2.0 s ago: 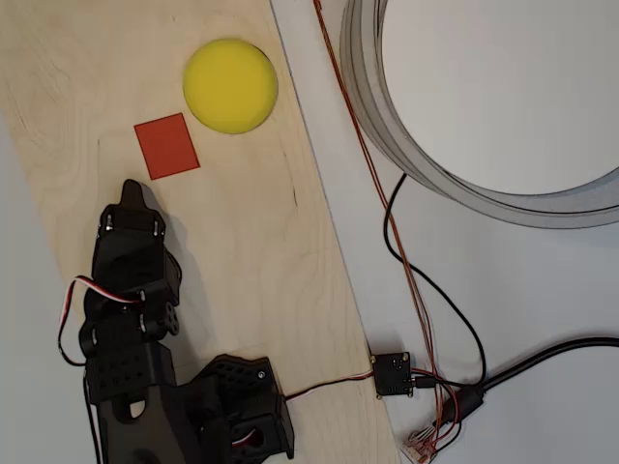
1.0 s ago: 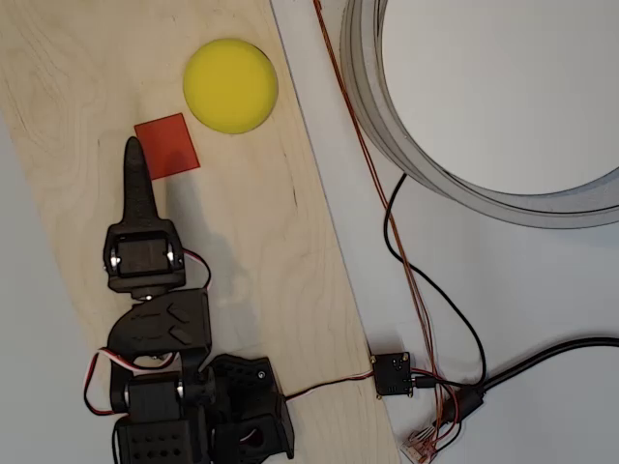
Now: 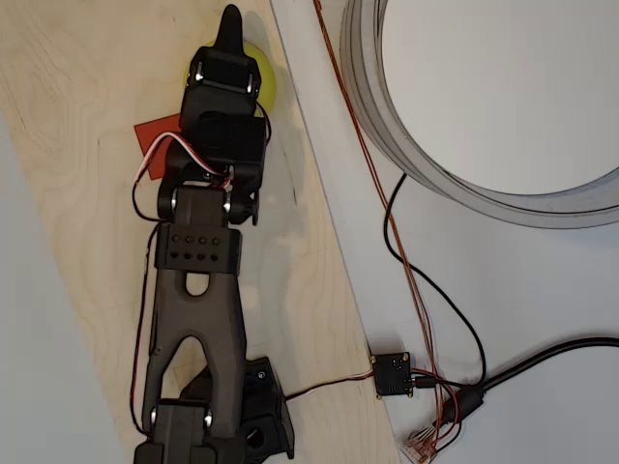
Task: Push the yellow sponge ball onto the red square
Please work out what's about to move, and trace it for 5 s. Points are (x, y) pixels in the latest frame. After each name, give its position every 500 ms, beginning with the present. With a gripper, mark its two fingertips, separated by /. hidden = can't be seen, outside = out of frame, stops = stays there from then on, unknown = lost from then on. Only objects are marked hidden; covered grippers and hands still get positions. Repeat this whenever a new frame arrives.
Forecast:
yellow sponge ball: (228, 86) (229, 88) (230, 90) (230, 91) (229, 91) (228, 92) (228, 92) (220, 98) (200, 113) (178, 124) (163, 131)
gripper: (238, 17)/(241, 8) (267, 46)/(272, 38) (252, 71)/(258, 63) (224, 89)/(231, 82) (218, 84)/(224, 75) (267, 33)/(271, 23) (267, 54)/(271, 46) (248, 71)/(253, 64) (219, 90)/(225, 83) (188, 100)/(193, 93) (179, 106)/(184, 99)

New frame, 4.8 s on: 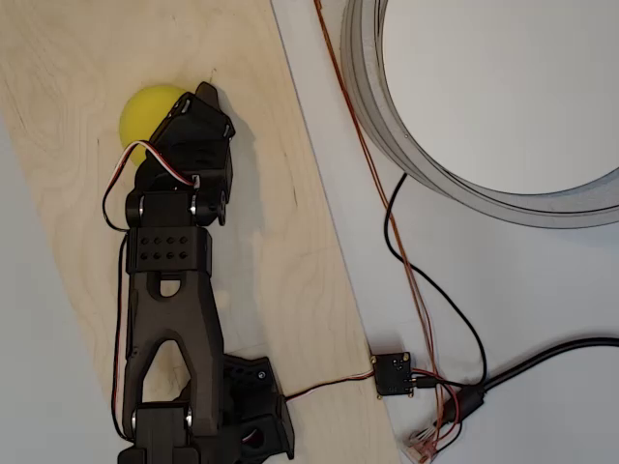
yellow sponge ball: (165, 130) (159, 131) (153, 131) (152, 131) (152, 131) (155, 135) (160, 140) stops
gripper: (185, 102)/(190, 95) (174, 112)/(179, 105) (172, 91)/(178, 79) (158, 64)/(162, 50) (93, 66)/(94, 51) (100, 80)/(104, 67) (111, 94)/(115, 82) (119, 109)/(123, 96) (107, 84)/(111, 71) (138, 67)/(140, 54) (122, 42)/(122, 29)

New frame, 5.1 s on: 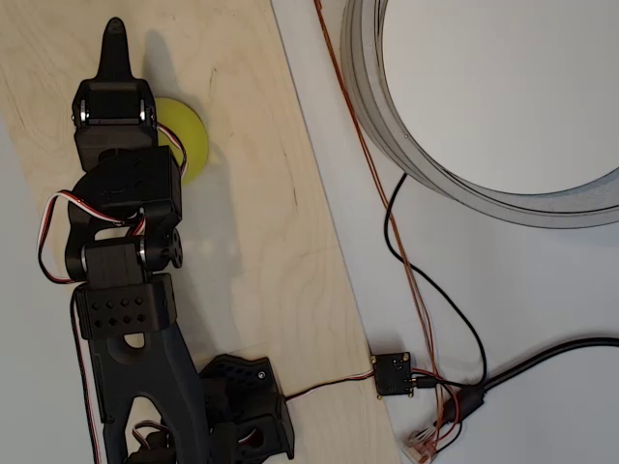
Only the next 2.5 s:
gripper: (118, 35)/(117, 22) (97, 16)/outside (100, 8)/(100, 7) (83, 20)/outside (93, 18)/(91, 14) (71, 18)/outside

